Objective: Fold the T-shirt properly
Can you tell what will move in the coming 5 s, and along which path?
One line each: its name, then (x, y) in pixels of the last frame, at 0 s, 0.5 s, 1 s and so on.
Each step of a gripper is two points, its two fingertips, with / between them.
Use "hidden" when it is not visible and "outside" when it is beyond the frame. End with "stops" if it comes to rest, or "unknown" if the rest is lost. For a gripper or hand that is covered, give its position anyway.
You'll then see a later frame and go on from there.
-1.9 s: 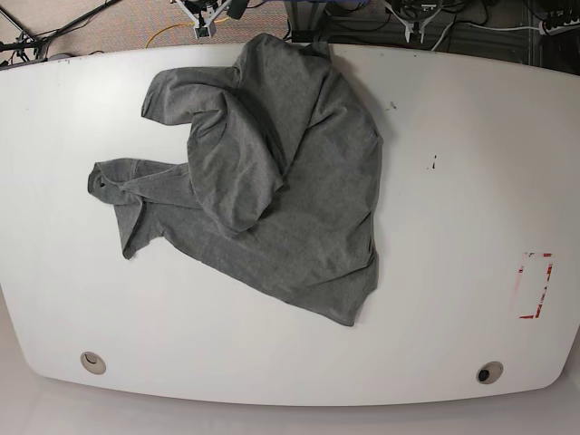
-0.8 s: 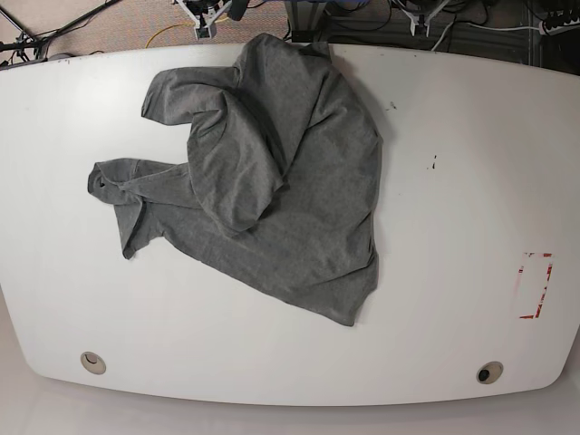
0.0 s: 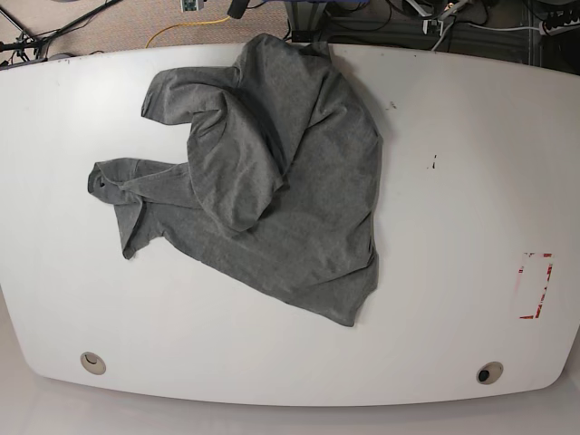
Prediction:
grey T-shirt: (270, 179) (270, 179) (270, 179) (270, 179) (270, 179) (270, 179) (270, 179) (270, 179) (268, 179) (265, 188) (249, 200)
robot's left gripper: (436, 23)/(419, 20) (449, 20)/(431, 17) (451, 26)/(431, 22) (463, 51)/(419, 45) (466, 107)/(421, 103) (474, 129)/(429, 123) (476, 139)/(431, 133) (476, 142)/(432, 136) (478, 161)/(433, 157) (453, 170)/(409, 161) (399, 160)/(357, 142)
robot's right gripper: outside outside outside (179, 24)/(139, 29) (187, 96)/(148, 101) (197, 151)/(158, 160) (208, 154)/(172, 162) (214, 152)/(189, 157) (190, 139)/(188, 139) (130, 209)/(129, 210) (79, 256)/(78, 257)

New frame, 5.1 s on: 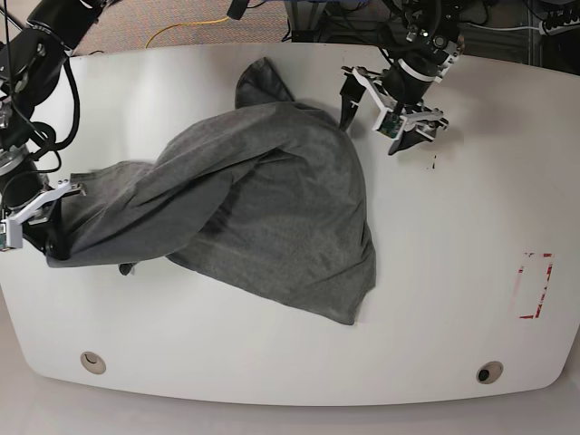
grey T-shirt: (245, 202) (209, 214) (199, 217) (192, 227) (215, 238) (234, 247) (231, 246) (229, 243) (228, 242) (229, 242) (234, 241)
robot's left gripper: (384, 153)/(344, 132) (322, 130)/(293, 98) (275, 145)/(249, 112) (240, 158)/(238, 157) (315, 191)/(314, 190) (359, 240)/(358, 239) (323, 211)/(306, 178) (379, 199)/(359, 172) (354, 194)/(334, 169) (339, 196)/(331, 187) (386, 214)/(385, 213)
robot's right gripper: (63, 260)/(62, 260) (20, 277)/(19, 277) (15, 283)/(13, 284) (15, 284)/(14, 284) (10, 281)/(8, 281) (12, 283)/(11, 283) (23, 274)/(22, 274) (24, 273)/(22, 273) (24, 273)/(23, 273) (24, 273)/(22, 273) (35, 251)/(34, 250)

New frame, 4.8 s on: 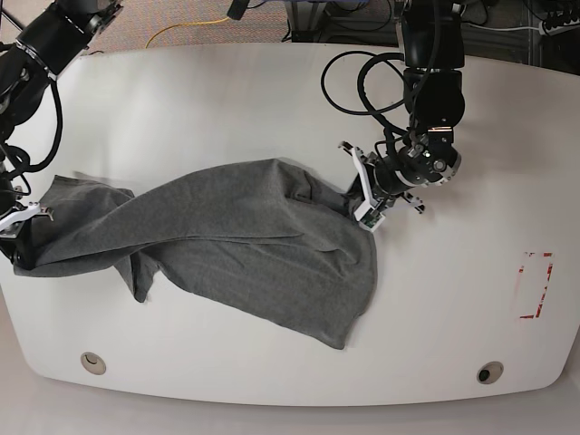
grey T-shirt: (229, 242) (242, 240) (261, 223) (267, 214) (270, 217) (263, 263) (261, 312) (267, 353) (284, 370) (282, 348) (264, 283)
robot's left gripper: (355, 203)/(354, 203) (412, 229)/(411, 228) (482, 221)/(481, 221) (497, 202)/(495, 202) (488, 282)/(487, 282) (502, 355)/(500, 355) (533, 399)/(532, 399) outside outside outside (509, 299)/(508, 298)
robot's right gripper: (25, 271)/(23, 271) (58, 216)/(57, 216) (86, 149)/(84, 149) (105, 95)/(104, 95) (97, 151)/(96, 151) (66, 248)/(65, 248) (60, 339)/(59, 339) (44, 433)/outside outside (35, 394)/(33, 395) (58, 277)/(56, 277)

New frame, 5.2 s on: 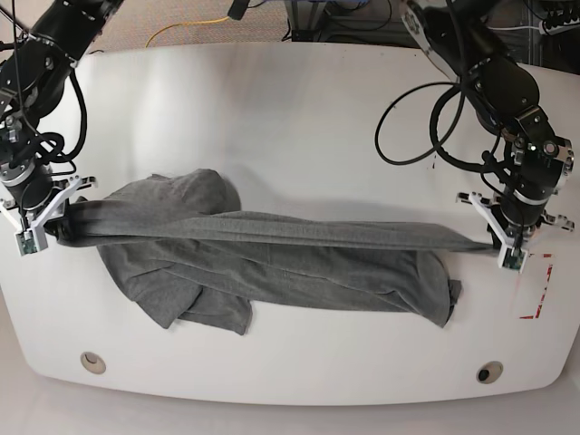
grey T-shirt: (256, 253) (277, 214) (297, 172) (295, 169) (294, 182) (292, 194) stops
robot's left gripper: (501, 250)/(500, 250) (509, 144)/(508, 143) (526, 58)/(525, 58) (535, 98)/(534, 98) (545, 157)/(544, 157) (528, 167)/(527, 167) (541, 188)/(519, 184) (536, 198)/(513, 193) (535, 188)/(512, 183) stops
robot's right gripper: (67, 239)/(66, 239) (82, 157)/(81, 157) (102, 107)/(101, 107) (101, 102)/(99, 102) (109, 147)/(108, 147) (107, 160)/(105, 160) (117, 173)/(82, 168) (146, 136)/(106, 135) (168, 117)/(135, 112) (168, 108)/(139, 103) (169, 99)/(168, 99)

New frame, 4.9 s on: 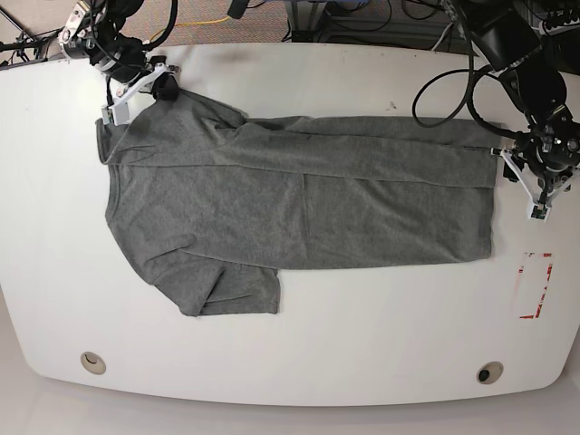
grey T-shirt: (289, 197) (289, 198) (289, 200) (284, 200) (277, 200) (273, 199) (273, 199) (273, 199) (273, 200) (273, 192) (287, 158)
robot's left gripper: (538, 189)/(514, 184) (532, 184)/(509, 178) (531, 176)/(508, 170) (530, 172)/(507, 167) (532, 176)/(509, 170) (522, 176)/(498, 171) (507, 151)/(483, 145) (496, 151)/(472, 144) (473, 141)/(449, 134) (466, 139)/(463, 138) (498, 105)/(495, 104)
robot's right gripper: (171, 101)/(168, 100) (163, 109)/(162, 109) (148, 154)/(146, 154) (139, 173)/(138, 174) (119, 185)/(110, 185) (103, 170)/(68, 173) (100, 155)/(65, 157) (110, 153)/(77, 152) (111, 155)/(85, 154) (104, 141)/(102, 141) (112, 99)/(109, 99)

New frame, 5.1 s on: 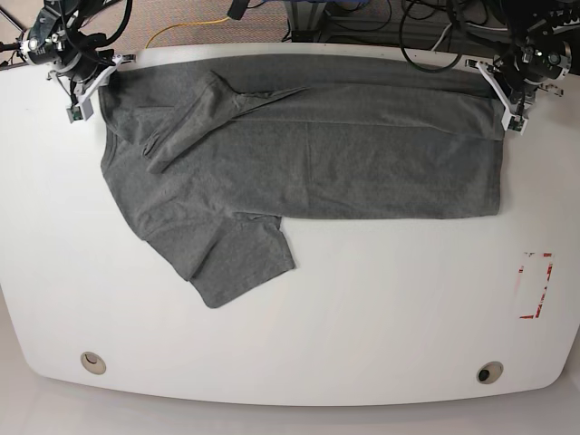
robot's left gripper: (505, 100)/(501, 99) (531, 109)/(507, 101) (541, 152)/(515, 145) (555, 203)/(528, 198) (550, 205)/(524, 201) (549, 205)/(523, 202) (543, 198)/(518, 195) (542, 204)/(511, 204) (521, 208)/(488, 215) (493, 218)/(474, 222) (487, 221)/(485, 221)
robot's right gripper: (112, 91)/(109, 91) (133, 88)/(88, 95) (107, 132)/(63, 136) (117, 180)/(74, 185) (131, 225)/(91, 227) (150, 243)/(113, 243) (169, 235)/(133, 235) (185, 237)/(168, 238) (179, 235)/(175, 235) (176, 231)/(172, 232) (172, 235)/(169, 236)

